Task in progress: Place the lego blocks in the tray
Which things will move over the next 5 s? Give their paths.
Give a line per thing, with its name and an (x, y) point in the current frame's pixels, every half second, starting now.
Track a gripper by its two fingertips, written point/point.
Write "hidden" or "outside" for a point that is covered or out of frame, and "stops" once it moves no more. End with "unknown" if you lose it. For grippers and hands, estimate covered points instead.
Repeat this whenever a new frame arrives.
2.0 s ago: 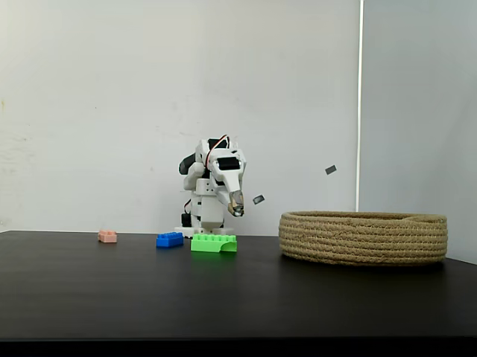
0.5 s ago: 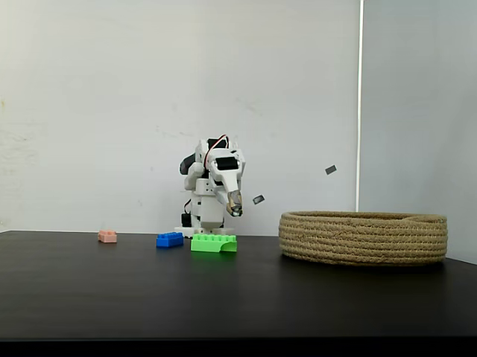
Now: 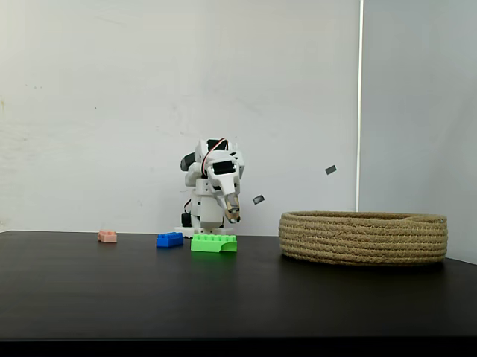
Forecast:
green lego block: (214, 243) (214, 243) (214, 243) (214, 243) (217, 238) (276, 184) (343, 194) hidden hidden hidden hidden
gripper: (238, 221)/(228, 222) (225, 223)/(186, 230) (215, 242)/(166, 246) (215, 259)/(168, 260) (219, 256)/(207, 256) (270, 177)/(257, 181) (367, 186)/(353, 193) (360, 209)/(323, 226) (258, 200)/(212, 201) (189, 206)/(144, 195) (162, 217)/(131, 216)

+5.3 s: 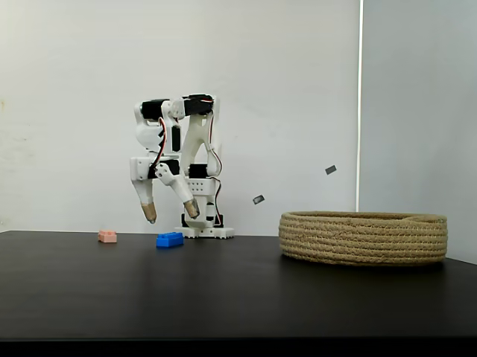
blue lego block: (170, 239) (170, 239) (165, 239) (188, 217) (261, 180) (312, 177) hidden hidden hidden hidden hidden
gripper: (162, 233)/(131, 236) (169, 255)/(142, 260) (167, 257)/(153, 258) (183, 248)/(174, 247) (282, 177)/(269, 177) (337, 189)/(305, 197) (273, 194)/(224, 202) (174, 214)/(144, 221) (141, 221)/(114, 226) (143, 241)/(116, 242) (133, 243)/(104, 243)

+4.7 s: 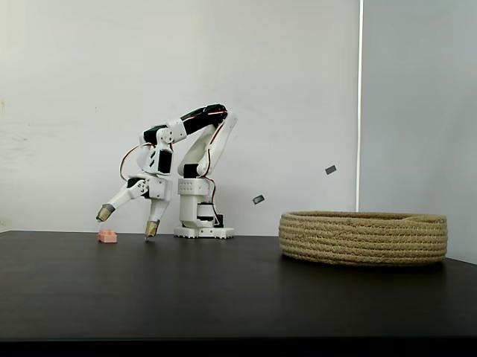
pink lego block: (107, 237) (107, 237) (107, 237) (109, 236) (117, 233) (146, 218) (230, 195) (314, 171) hidden hidden hidden
gripper: (142, 245)/(114, 245) (129, 244)/(98, 244) (125, 253)/(95, 251) (115, 261)/(91, 258) (115, 263)/(108, 263) (143, 217)/(134, 217) (258, 179)/(247, 180) (347, 170)/(335, 174) (350, 173)/(297, 194) (333, 195)/(274, 226) (278, 136)/(278, 137)

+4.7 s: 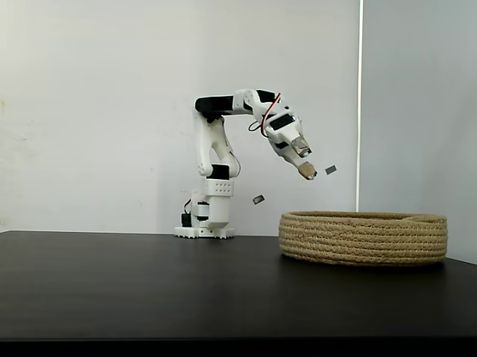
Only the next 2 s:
gripper: (323, 174)/(285, 194) (251, 143)/(251, 143) (216, 204)/(216, 204) (216, 217)/(216, 217) (216, 217)/(216, 217)

